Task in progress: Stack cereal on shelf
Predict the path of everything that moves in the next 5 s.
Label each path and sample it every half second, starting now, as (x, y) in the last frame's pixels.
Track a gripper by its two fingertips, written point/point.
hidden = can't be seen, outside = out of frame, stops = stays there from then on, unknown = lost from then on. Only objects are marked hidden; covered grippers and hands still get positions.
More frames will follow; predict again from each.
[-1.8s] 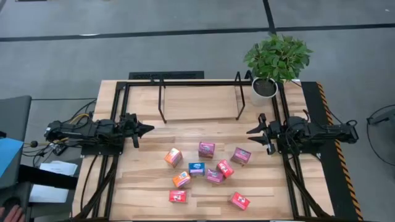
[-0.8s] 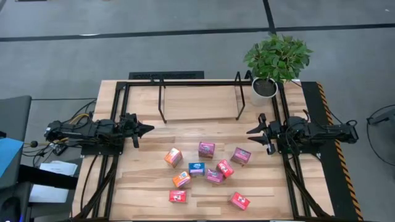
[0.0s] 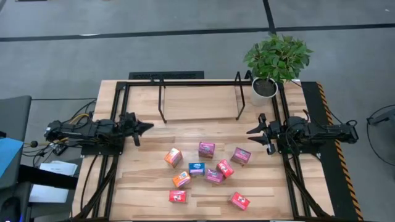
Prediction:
robot's left gripper: (153, 124)/(153, 124) (149, 113)/(149, 113) (149, 114)/(149, 114) (149, 113)/(149, 113) (144, 106)/(144, 108) (142, 104)/(139, 108) (143, 105)/(140, 109) (145, 107)/(143, 111) stops
robot's right gripper: (248, 138)/(246, 133) (247, 137)/(246, 131) (247, 136)/(246, 131) (248, 134)/(246, 130) (264, 114)/(261, 108) (249, 124)/(249, 114) (247, 149)/(248, 140) (244, 160)/(248, 147) (238, 160)/(242, 146) (241, 159)/(244, 148) (242, 159)/(243, 152)

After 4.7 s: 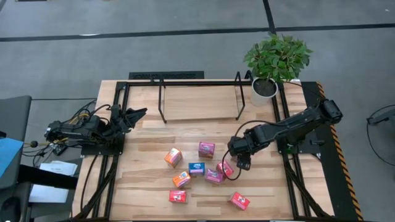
purple cereal box: (241, 157) (238, 153) (220, 121) (197, 103) (188, 105) stops
robot's right gripper: (241, 159)/(244, 150) (239, 152)/(240, 146) (224, 118)/(225, 111) (202, 104)/(201, 97) (191, 108)/(190, 101) (189, 109)/(187, 101) (187, 106)/(185, 98) (185, 104)/(184, 95) (184, 105)/(183, 96) (184, 106)/(183, 97) (185, 104)/(183, 91)

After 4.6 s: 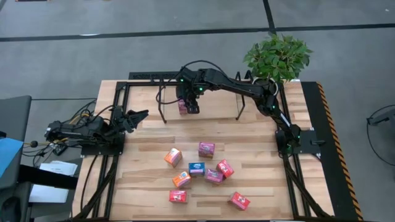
robot's right gripper: (184, 106)/(183, 96) (185, 99)/(185, 86) (199, 101)/(199, 99) (194, 113)/(194, 113) (188, 114)/(188, 114) (183, 108)/(183, 108) (182, 103)/(182, 103) (183, 110)/(183, 109) (185, 112)/(185, 111) (184, 108)/(184, 107) (184, 106)/(184, 105)

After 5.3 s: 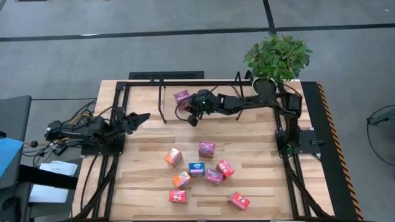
purple cereal box: (183, 101) (183, 101) (183, 101) (183, 101) (183, 101) (183, 101) (182, 100) (181, 99) (178, 93) (176, 90) (175, 90)
robot's left gripper: (150, 113)/(149, 117) (146, 102)/(148, 109) (171, 93)/(177, 108) (181, 89)/(185, 103) (180, 90)/(184, 104) (180, 93)/(183, 104) (180, 94)/(182, 103) (179, 93)/(180, 100) (176, 87)/(176, 94) (174, 84)/(173, 91) (173, 83)/(173, 90)
robot's right gripper: (184, 109)/(185, 108) (196, 107)/(197, 103) (201, 112)/(204, 102) (207, 114)/(209, 104) (207, 111)/(209, 101) (206, 108)/(209, 98) (206, 107)/(209, 97) (204, 106)/(207, 96) stops

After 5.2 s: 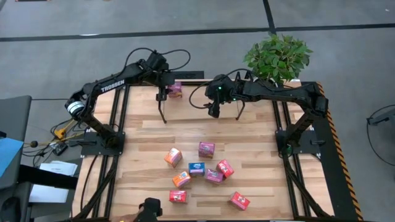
purple cereal box: (207, 150) (207, 150) (207, 150) (207, 150) (207, 150) (207, 150) (207, 150) (207, 150) (207, 150) (206, 149) (192, 123)
robot's left gripper: (173, 82)/(173, 90) (174, 74)/(175, 85) (176, 66)/(177, 79) (171, 61)/(172, 76) (164, 67)/(164, 83) (163, 69)/(163, 85) (163, 69)/(163, 85) (162, 70)/(163, 85) stops
robot's right gripper: (203, 105)/(206, 95) (203, 106)/(205, 96) (212, 126)/(211, 115) (205, 144)/(205, 132) (203, 150)/(204, 139) (203, 152)/(205, 141) (205, 151)/(207, 140) (206, 156)/(209, 142) (207, 153)/(209, 143) (206, 150)/(208, 143) (193, 122)/(194, 116)

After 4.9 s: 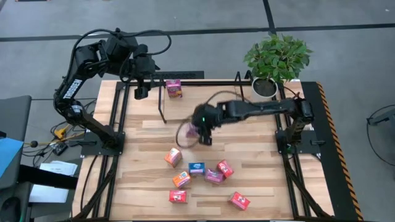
purple cereal box: (194, 130) (185, 94) (176, 94) (177, 98) (177, 97) (177, 98) (177, 98) (180, 99) stops
robot's left gripper: (160, 69)/(161, 84) (157, 68)/(158, 83) (153, 65)/(155, 79) (152, 65)/(155, 79) (152, 65)/(155, 79) (152, 65)/(155, 79) (152, 65)/(155, 79) (152, 65)/(155, 79) (151, 66)/(154, 80) stops
robot's right gripper: (196, 131)/(196, 124) (188, 97)/(189, 90) (178, 98)/(177, 92) (179, 101)/(178, 95) (177, 99)/(177, 93) (178, 102)/(177, 95) (179, 102)/(179, 92) (180, 98)/(180, 87) (185, 91)/(187, 81) (190, 106)/(190, 105) (182, 103)/(182, 102)

